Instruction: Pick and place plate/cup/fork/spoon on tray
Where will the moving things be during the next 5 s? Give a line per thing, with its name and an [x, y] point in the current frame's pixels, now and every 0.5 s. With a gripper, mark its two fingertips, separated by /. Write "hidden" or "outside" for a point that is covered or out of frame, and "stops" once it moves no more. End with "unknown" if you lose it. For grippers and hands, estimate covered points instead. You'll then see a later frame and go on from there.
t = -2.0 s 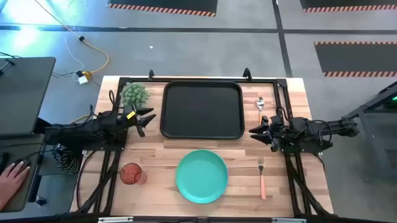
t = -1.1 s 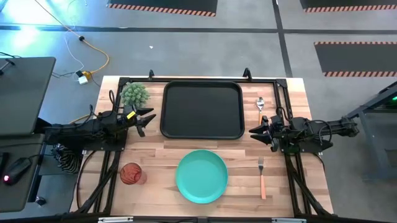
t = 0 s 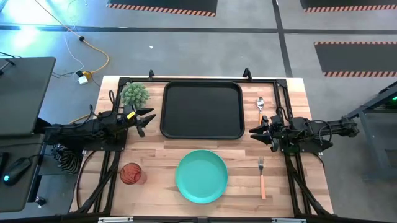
robot's left gripper: [154, 109]/[156, 115] [154, 109]/[156, 115] [154, 109]/[156, 115] [154, 109]/[156, 115] [153, 107]/[155, 112] [141, 96]/[142, 101] [136, 90]/[136, 96] [165, 92]/[167, 99] [188, 109]/[189, 115] [192, 128]/[193, 134] [193, 140]/[194, 146]

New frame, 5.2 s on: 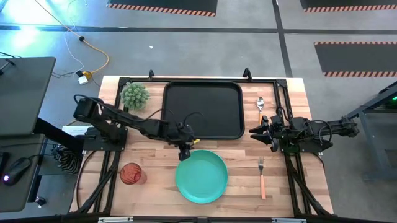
teal plate: [202, 176] [202, 176] [201, 175] [200, 175] [203, 175] [214, 158] [209, 138] [203, 117] [201, 106] stops
robot's left gripper: [192, 143]/[193, 149] [190, 147]/[192, 153] [190, 148]/[191, 154] [191, 152]/[191, 153] [196, 151]/[196, 151] [206, 133]/[206, 133] [196, 108]/[196, 108] [188, 91]/[188, 91] [188, 90]/[188, 90] [189, 93]/[189, 93] [188, 94]/[188, 94]

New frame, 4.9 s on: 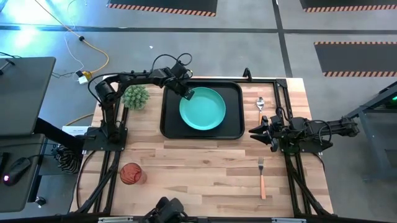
robot's left gripper: [188, 94]/[188, 94] [187, 93]/[188, 94] [187, 93]/[189, 94] [187, 93]/[189, 94] [186, 84]/[188, 85] [187, 76]/[189, 78] [193, 78]/[195, 81] [197, 88]/[198, 91] [193, 88]/[194, 91] stops
robot's right gripper: [251, 136]/[249, 132] [251, 136]/[249, 132] [251, 136]/[249, 132] [251, 136]/[249, 132] [251, 136]/[249, 132] [251, 136]/[249, 132] [251, 133]/[250, 130] [277, 100]/[276, 97] [288, 83]/[289, 81] [281, 92]/[284, 92] [273, 109]/[277, 109]

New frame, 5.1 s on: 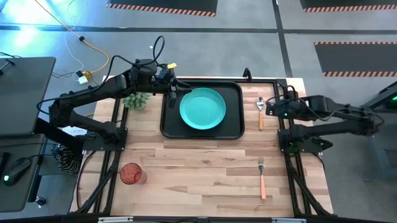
spoon with orange handle: [261, 113] [261, 113] [261, 113] [261, 113] [261, 113] [261, 113] [261, 113] [261, 113] [261, 113] [260, 112] [255, 108]
robot's right gripper: [271, 109]/[276, 109] [265, 104]/[269, 105] [262, 106]/[267, 106] [260, 110]/[264, 110] [260, 113]/[264, 113] [262, 116]/[266, 115] [259, 114]/[263, 114] [259, 116]/[263, 116] [259, 117]/[261, 117] [260, 117]/[260, 117] [254, 111]/[254, 111]

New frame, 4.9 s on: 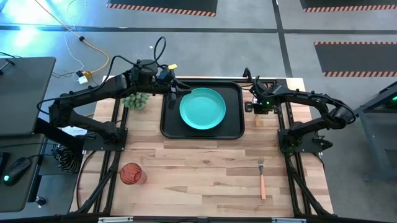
spoon with orange handle: [257, 110] [246, 97] [239, 88] [234, 97] [231, 105] [230, 110] stops
robot's right gripper: [255, 113]/[255, 113] [245, 101]/[245, 101] [238, 89]/[238, 89] [232, 99]/[232, 99] [231, 109]/[231, 109] [229, 113]/[229, 113] [229, 115]/[229, 115] [228, 115]/[229, 115] stops

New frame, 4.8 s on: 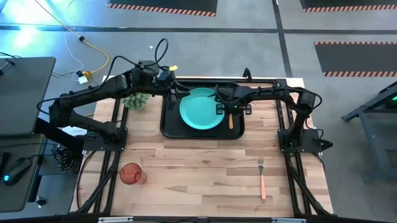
robot's left gripper: [189, 90]/[190, 93] [189, 90]/[190, 93] [189, 90]/[190, 93] [189, 90]/[190, 93] [189, 90]/[190, 93] [187, 88]/[188, 92] [161, 95]/[163, 98] [148, 128]/[147, 132] [135, 144]/[134, 148] [132, 158]/[131, 162] [135, 162]/[135, 167]
robot's right gripper: [229, 115]/[232, 115] [228, 114]/[231, 114] [228, 115]/[231, 115] [227, 116]/[230, 116] [229, 114]/[232, 114] [229, 106]/[232, 106] [233, 98]/[236, 98] [234, 97]/[237, 97] [236, 99]/[239, 99] [234, 103]/[237, 102] [234, 103]/[237, 102]

